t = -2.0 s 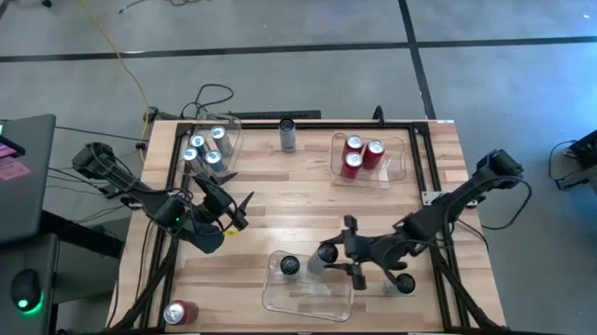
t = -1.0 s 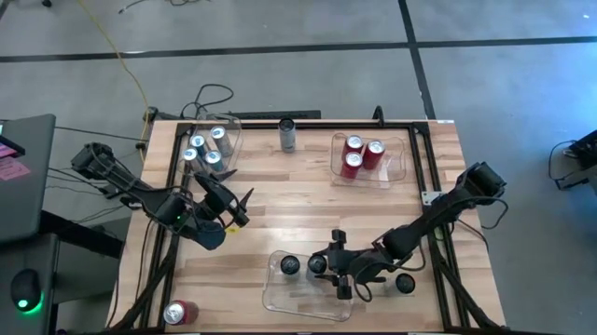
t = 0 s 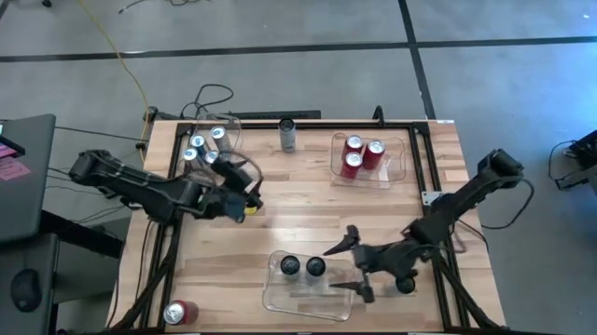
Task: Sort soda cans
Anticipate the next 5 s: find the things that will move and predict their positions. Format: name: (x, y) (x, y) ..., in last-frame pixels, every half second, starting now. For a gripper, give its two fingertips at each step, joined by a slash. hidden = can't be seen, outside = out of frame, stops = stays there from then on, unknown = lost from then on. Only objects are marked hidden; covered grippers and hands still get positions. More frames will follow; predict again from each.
silver can with black lid: (287, 136) (287, 136) (287, 136) (287, 136) (287, 136) (284, 134) (277, 146) (271, 184) (269, 227) (269, 267) (278, 283)
robot's left gripper: (249, 160)/(263, 176) (273, 140)/(283, 157) (266, 120)/(278, 137) (280, 120)/(289, 139) (283, 119)/(290, 135) (284, 124)/(289, 134) (274, 130)/(278, 143) (268, 166)/(266, 182) (268, 212)/(262, 230) (267, 258)/(259, 278) (279, 273)/(273, 293)
robot's right gripper: (330, 287)/(324, 256) (346, 217)/(357, 192) (351, 188)/(367, 168) (349, 180)/(365, 161) (347, 178)/(363, 160) (346, 178)/(361, 159) (344, 178)/(360, 160) (342, 184)/(356, 164) (343, 193)/(356, 172) (350, 192)/(362, 171) (353, 197)/(364, 176)

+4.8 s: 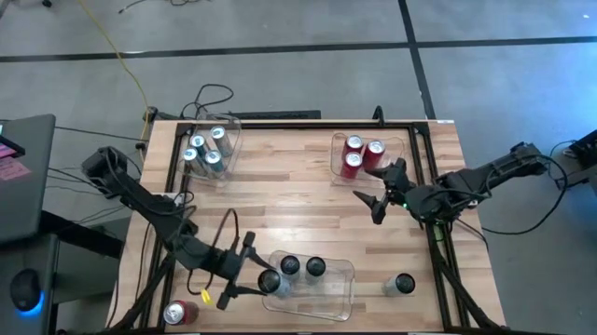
silver can with black lid: (275, 284) (283, 283) (286, 288) (285, 291) (284, 293) stops
robot's left gripper: (275, 272)/(268, 293) (283, 272)/(279, 292) (287, 280)/(284, 299) (286, 283)/(283, 302) (285, 282)/(281, 302) (285, 283)/(280, 306) (284, 284)/(279, 307) (285, 285)/(279, 308) (271, 266)/(265, 293) (250, 207)/(259, 232) (251, 190)/(263, 213)
robot's right gripper: (353, 192)/(365, 171) (357, 215)/(364, 193) (364, 240)/(369, 217) (362, 249)/(368, 227) (363, 250)/(368, 227) (362, 245)/(368, 222) (362, 243)/(368, 220) (355, 238)/(363, 215) (360, 249)/(366, 226) (387, 263)/(396, 243) (400, 279)/(414, 264)

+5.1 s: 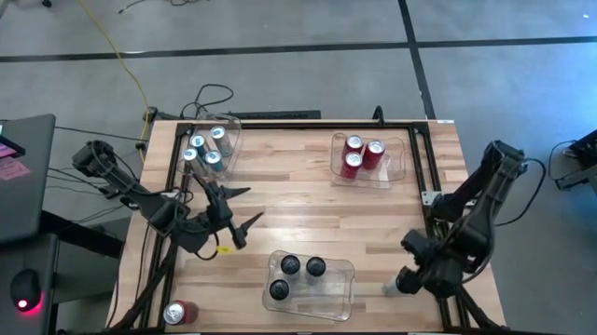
robot's right gripper: (401, 281)/(417, 265) (394, 283)/(409, 266) (390, 276)/(401, 256) (399, 288)/(405, 264) (403, 291)/(406, 264) (397, 281)/(403, 255) (393, 287)/(398, 258) (391, 285)/(393, 255) (393, 288)/(395, 258) (392, 288)/(395, 260) (392, 281)/(394, 264)

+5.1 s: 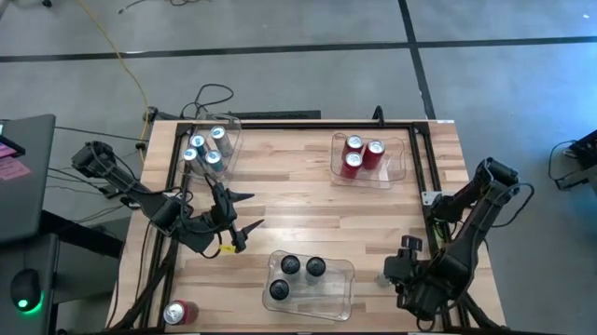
silver can with black lid: (391, 277) (371, 280) (337, 286) (316, 292) (312, 293) (305, 295) stops
robot's left gripper: (255, 196)/(264, 219) (254, 194)/(263, 218) (253, 194)/(263, 217) (252, 193)/(262, 216) (252, 194)/(262, 216) (252, 194)/(262, 216) (252, 194)/(262, 216) (238, 252)/(232, 279) (190, 293)/(182, 316) (172, 298)/(175, 316) (152, 307)/(165, 321)
robot's right gripper: (391, 281)/(393, 264) (382, 285)/(379, 265) (348, 292)/(341, 273) (325, 304)/(317, 286) (316, 302)/(307, 286) (316, 306)/(304, 282) (320, 307)/(305, 281) (333, 286)/(325, 259) (335, 259)/(338, 232) (331, 251)/(336, 226) (336, 264)/(340, 239)

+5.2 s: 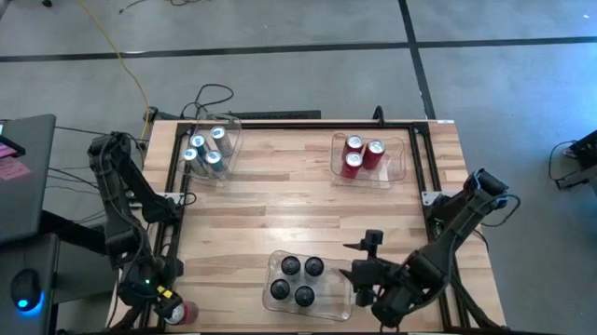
red soda can: (181, 313) (181, 313) (181, 313) (181, 313) hidden hidden hidden hidden hidden hidden (190, 274)
robot's left gripper: (154, 307)/(168, 321) (156, 304)/(168, 319) (171, 298)/(176, 312) (174, 329)/outside outside outside (171, 333)/(171, 333) (174, 319)/(174, 320) (194, 297)/(195, 298) (209, 291)/(209, 292) (190, 271)/(190, 272)

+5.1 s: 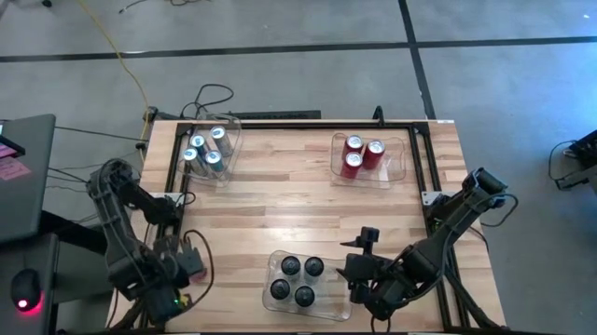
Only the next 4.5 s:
robot's left gripper: (187, 272)/(188, 274) (172, 255)/(181, 276) (173, 248)/(182, 273) (174, 249)/(180, 275) (177, 247)/(181, 274) (183, 243)/(186, 271) (178, 242)/(182, 269) (183, 242)/(188, 268) (186, 254)/(189, 274) (190, 233)/(197, 253)

